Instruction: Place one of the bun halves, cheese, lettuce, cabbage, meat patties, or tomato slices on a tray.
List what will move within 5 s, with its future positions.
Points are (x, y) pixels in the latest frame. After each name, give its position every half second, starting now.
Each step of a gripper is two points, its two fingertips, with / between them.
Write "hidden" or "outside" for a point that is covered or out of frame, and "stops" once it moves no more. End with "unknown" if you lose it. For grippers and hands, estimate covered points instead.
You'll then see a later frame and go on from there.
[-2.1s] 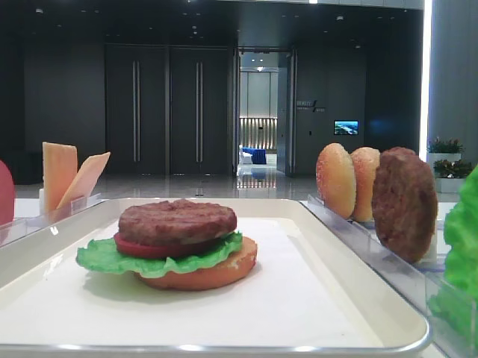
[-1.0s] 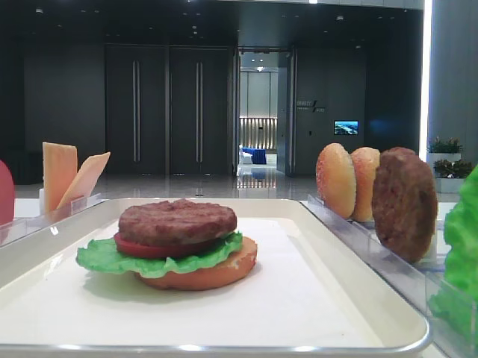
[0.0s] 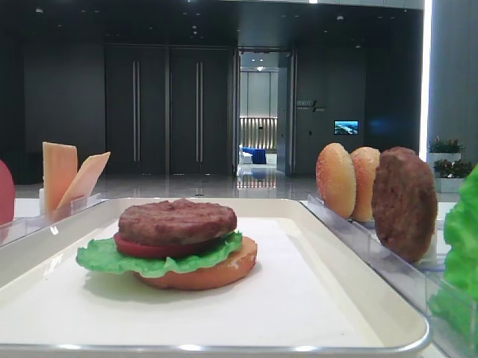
orange cheese slice: (80, 187) (80, 187) (80, 187) (80, 187) (80, 187) (82, 179) (95, 141) (108, 102) (98, 68) (101, 102) (193, 92)
robot's left gripper: outside outside (17, 99)/(57, 95) (78, 105)/(120, 100) (80, 143)/(122, 139) (79, 182)/(117, 180) (108, 155)/(110, 154) (122, 69)/(125, 68) (94, 48)/(97, 47) (104, 84)/(107, 82) (199, 64)/(202, 61)

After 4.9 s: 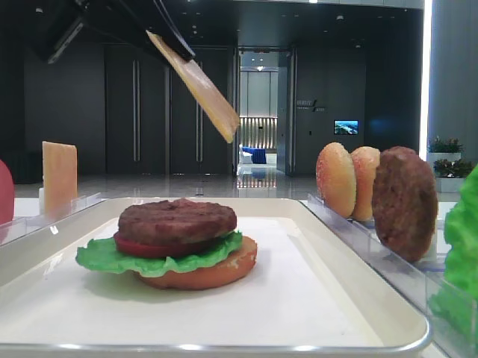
orange cheese slice: (196, 86) (181, 125) (169, 155) (159, 181) (149, 207) stops
robot's left gripper: (195, 64)/(197, 61) (178, 108)/(180, 105) (174, 147)/(176, 145) (164, 160)/(179, 147) (108, 174)/(156, 132) (90, 145)/(142, 108) (32, 43)/(89, 25) outside/(36, 34) outside outside outside

